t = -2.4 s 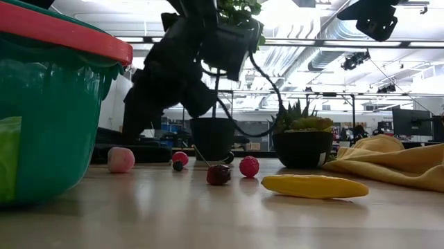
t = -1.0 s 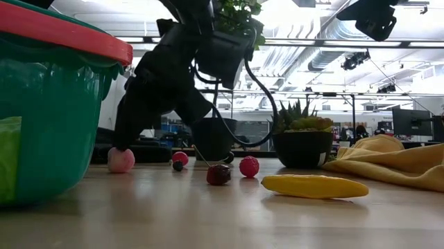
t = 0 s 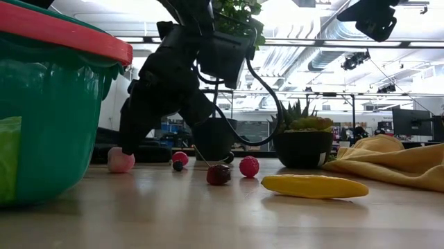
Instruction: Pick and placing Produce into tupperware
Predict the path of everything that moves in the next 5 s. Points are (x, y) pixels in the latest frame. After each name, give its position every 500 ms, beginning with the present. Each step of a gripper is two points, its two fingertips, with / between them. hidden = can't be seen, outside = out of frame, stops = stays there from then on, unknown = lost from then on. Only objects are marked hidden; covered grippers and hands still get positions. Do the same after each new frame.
pink peach: (121, 160) (121, 160) (121, 160) (121, 160) (121, 160) (120, 160) (139, 146) (170, 113) (190, 47) (193, 5) hidden
robot's left gripper: (123, 147)/(128, 142) (125, 148)/(129, 143) (122, 151)/(127, 146) (124, 152)/(129, 147) (123, 150)/(127, 146) (124, 150)/(126, 147) (124, 145)/(126, 141) (177, 108)/(181, 99) (193, 46)/(196, 33) outside outside

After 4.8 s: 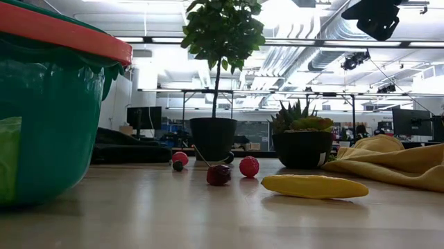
robot's right gripper: outside/(344, 17) outside/(343, 17) (326, 1)/(325, 26) (316, 6)/(320, 30) (308, 11)/(313, 34) (306, 17)/(311, 41) (312, 5)/(314, 32) outside/(312, 14) outside/(311, 20) (274, 19)/(279, 46) (259, 51)/(274, 71)

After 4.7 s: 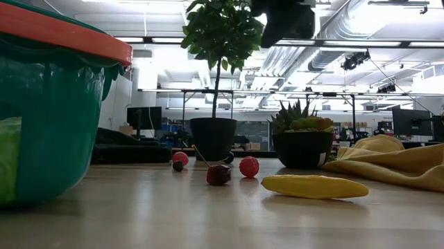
robot's right gripper: (258, 22)/(267, 48) (268, 71)/(284, 89) (321, 118)/(321, 130) (317, 133)/(304, 138) (282, 135)/(283, 141) (289, 180)/(294, 175) (299, 187)/(304, 182) (307, 199)/(312, 192) (312, 201)/(315, 196) (247, 122)/(257, 128) (277, 113)/(278, 124)

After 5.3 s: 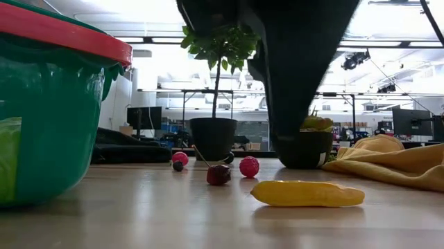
yellow banana: (307, 194) (307, 194) (307, 194) (284, 157) (232, 64) (212, 1) hidden hidden hidden hidden hidden
robot's right gripper: (290, 139)/(286, 147) (315, 191)/(307, 187) (331, 210)/(322, 203) (304, 188)/(303, 187) (236, 61)/(238, 66) outside outside outside outside outside outside

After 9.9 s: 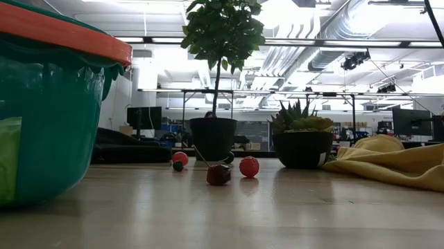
robot's left gripper: outside outside outside outside (19, 37)/(16, 34) (17, 44)/(1, 28) (26, 14)/outside (120, 1)/outside (154, 60)/(140, 52) (173, 95)/(160, 91) (183, 94)/(171, 90)

